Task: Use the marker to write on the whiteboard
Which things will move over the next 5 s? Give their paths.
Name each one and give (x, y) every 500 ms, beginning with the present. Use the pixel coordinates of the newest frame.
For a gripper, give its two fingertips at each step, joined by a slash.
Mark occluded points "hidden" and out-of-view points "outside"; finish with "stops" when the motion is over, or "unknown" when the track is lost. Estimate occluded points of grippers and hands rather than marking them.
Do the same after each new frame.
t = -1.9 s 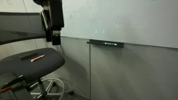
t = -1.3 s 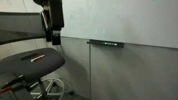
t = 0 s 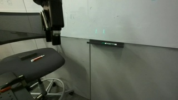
gripper: (57, 45)/(50, 42) (57, 45)/(50, 42) (57, 45)/(50, 42) (57, 40)/(48, 39) (59, 36)/(48, 38) (58, 40)/(48, 42) (56, 44)/(46, 46) (59, 48)/(50, 50) (55, 50)/(46, 51) (49, 50)/(41, 51) (51, 53)/(42, 54)

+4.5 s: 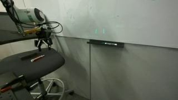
gripper: (50, 50)/(41, 51) (50, 53)/(42, 54) (51, 53)/(43, 56) (51, 49)/(44, 53) (46, 49)/(39, 52) (45, 52)/(37, 53) (43, 57)/(34, 58) (40, 57)/(30, 58) (39, 57)/(30, 57) (42, 56)/(33, 56) (44, 59)/(35, 60)

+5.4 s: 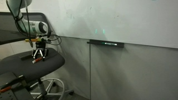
orange and white marker: (39, 59) (39, 60) (42, 56) (46, 51) (50, 42) (55, 34) (58, 28) (61, 27) (63, 26) (65, 25) (65, 24)
gripper: (43, 61)/(36, 61) (41, 61)/(39, 61) (43, 60)/(41, 60) (48, 51)/(46, 52) (52, 41)/(50, 42) (58, 33)/(57, 35) (61, 28)/(59, 29) (63, 26)/(61, 28) (64, 26)/(63, 27) (66, 25)/(65, 27) (66, 24)/(66, 25)

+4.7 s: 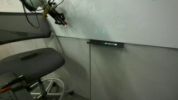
orange and white marker: (65, 25) (65, 23) (64, 21) (64, 20) (65, 18) (67, 16) (70, 14) (71, 13) (71, 13) (68, 9) (66, 6)
gripper: (67, 24)/(66, 26) (66, 23)/(65, 24) (65, 20)/(65, 22) (65, 19)/(65, 21) (65, 19)/(64, 21) (67, 16)/(66, 18) (71, 13)/(71, 15) (72, 12)/(72, 14) (72, 12)/(72, 14) (70, 8)/(69, 10) (67, 5)/(67, 7)

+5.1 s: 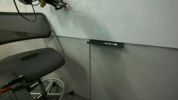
orange and white marker: (66, 6) (67, 5) (66, 6) (64, 7) (61, 8) (58, 8) (59, 8) (59, 8) (60, 9) (61, 11) (64, 12)
gripper: (67, 4)/(67, 7) (68, 2)/(68, 5) (68, 5)/(67, 8) (65, 5)/(65, 8) (62, 7)/(62, 10) (58, 7)/(58, 9) (59, 7)/(58, 9) (61, 7)/(60, 9) (61, 8)/(61, 10) (62, 10)/(61, 12) (66, 11)/(65, 13)

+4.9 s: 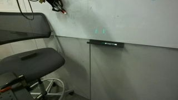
orange and white marker: (63, 11) (65, 12) (65, 11) (65, 7) (65, 3) (62, 13) (58, 24) (55, 35) (52, 45) (47, 52) (40, 55)
gripper: (65, 11)/(64, 13) (67, 12)/(66, 13) (67, 11)/(66, 12) (66, 6)/(65, 8) (67, 2)/(66, 4) (70, 3)/(69, 6) (64, 20)/(63, 22) (57, 35)/(55, 36) (56, 45)/(54, 46) (47, 52)/(45, 53) (41, 55)/(39, 55)

